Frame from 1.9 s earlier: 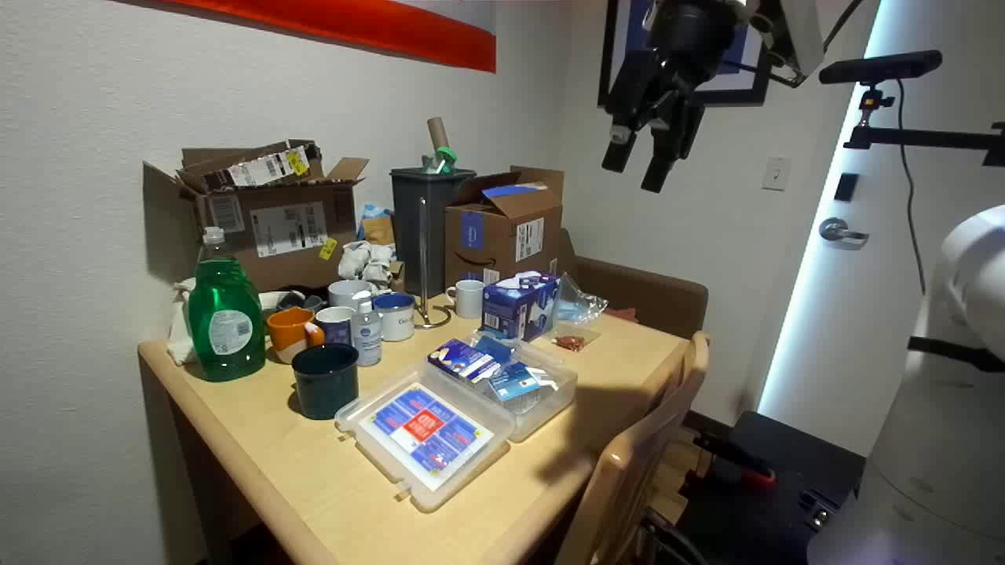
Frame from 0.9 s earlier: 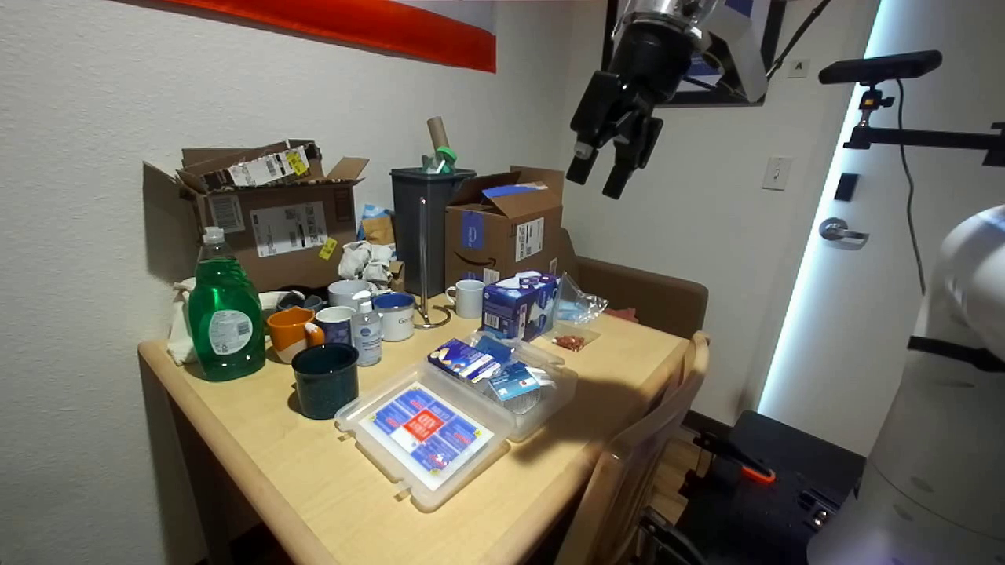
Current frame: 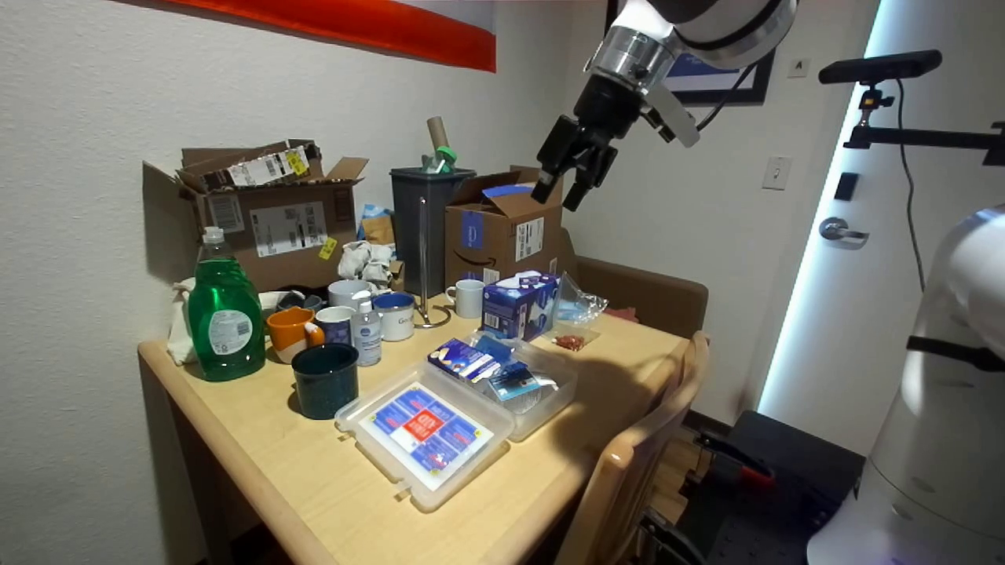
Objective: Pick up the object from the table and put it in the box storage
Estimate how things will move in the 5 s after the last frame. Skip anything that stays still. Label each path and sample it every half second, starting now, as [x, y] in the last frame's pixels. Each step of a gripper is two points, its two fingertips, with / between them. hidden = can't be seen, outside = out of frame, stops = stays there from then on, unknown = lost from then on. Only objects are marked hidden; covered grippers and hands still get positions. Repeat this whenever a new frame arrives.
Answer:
gripper: [566, 208]/[538, 201] [553, 199]/[523, 193] [561, 184]/[531, 185] [578, 183]/[549, 189] [584, 206]/[554, 212] [584, 208]/[554, 214] [586, 205]/[557, 213] [578, 203]/[550, 212] [571, 216]/[547, 225] [584, 225]/[563, 236] [596, 247]/[577, 258]

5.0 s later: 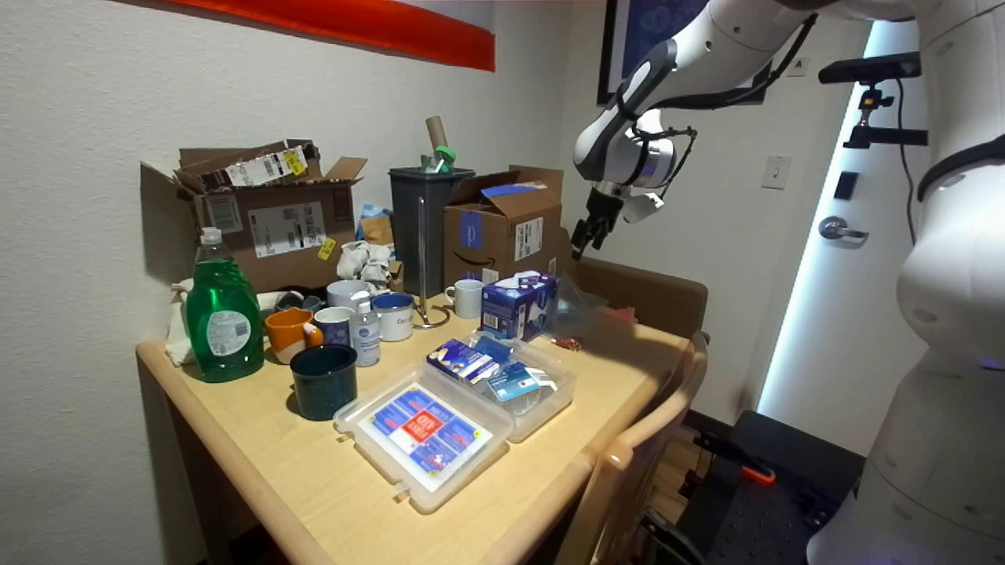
gripper: [596, 247]/[577, 258] [595, 250]/[577, 261] [597, 250]/[582, 267] [586, 262]/[575, 281] [584, 275]/[575, 295] [582, 290]/[574, 310] [581, 302]/[574, 321] [579, 308]/[574, 322] [578, 311]/[574, 321] [575, 315]/[575, 315] [576, 299]/[576, 300]

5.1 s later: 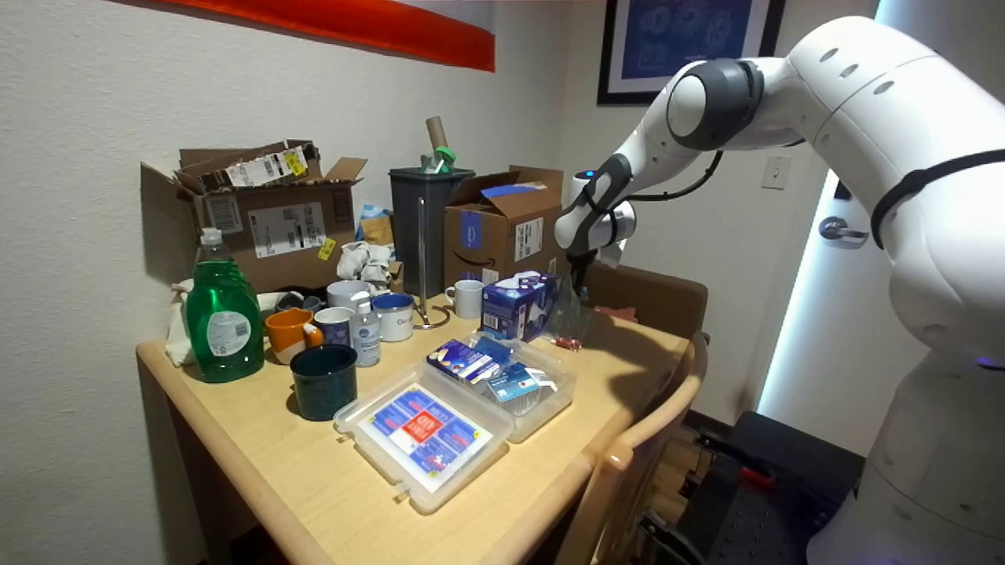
light blue packet: [572, 289] [569, 261] [571, 245] [567, 236] [563, 236] [561, 239] [558, 247] [549, 264] [533, 277] [514, 296] [494, 315]
gripper: [577, 295]/[577, 295] [580, 263]/[580, 263] [584, 247]/[584, 247] [580, 240]/[580, 241] [574, 236]/[574, 237] [575, 240]/[575, 240] [574, 251]/[574, 251] [565, 268]/[565, 268] [557, 276]/[557, 277] [557, 277]/[557, 277] [531, 311]/[531, 311]

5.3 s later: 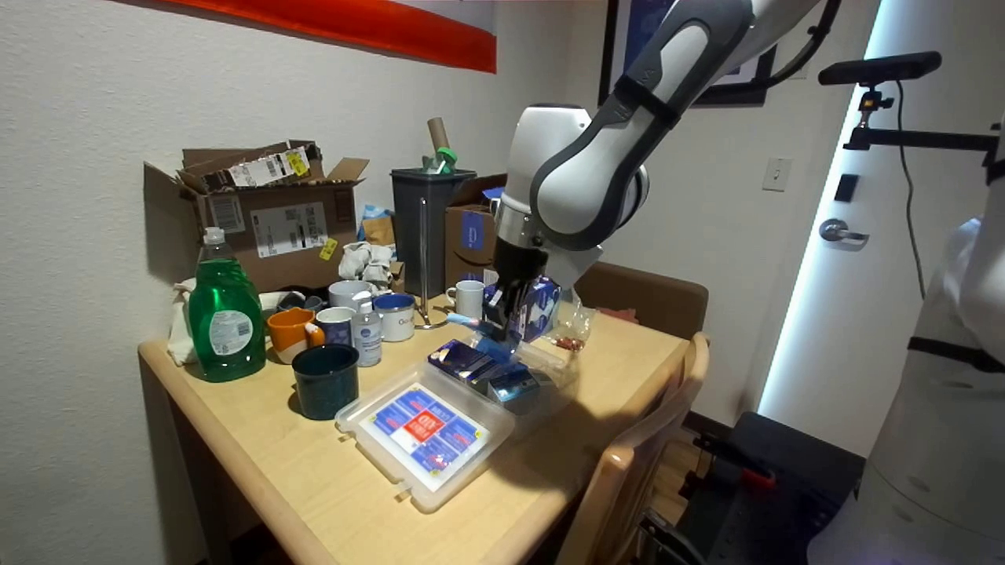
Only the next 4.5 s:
light blue packet: [480, 328] [483, 327] [486, 333] [486, 345] stops
gripper: [499, 334]/[499, 334] [489, 338]/[488, 338] [497, 339]/[496, 339] [492, 354]/[492, 354] [495, 352]/[494, 353] [497, 340]/[479, 352] [507, 317]/[481, 344] [519, 314]/[498, 347] [538, 322]/[513, 358] [560, 332]/[530, 369]

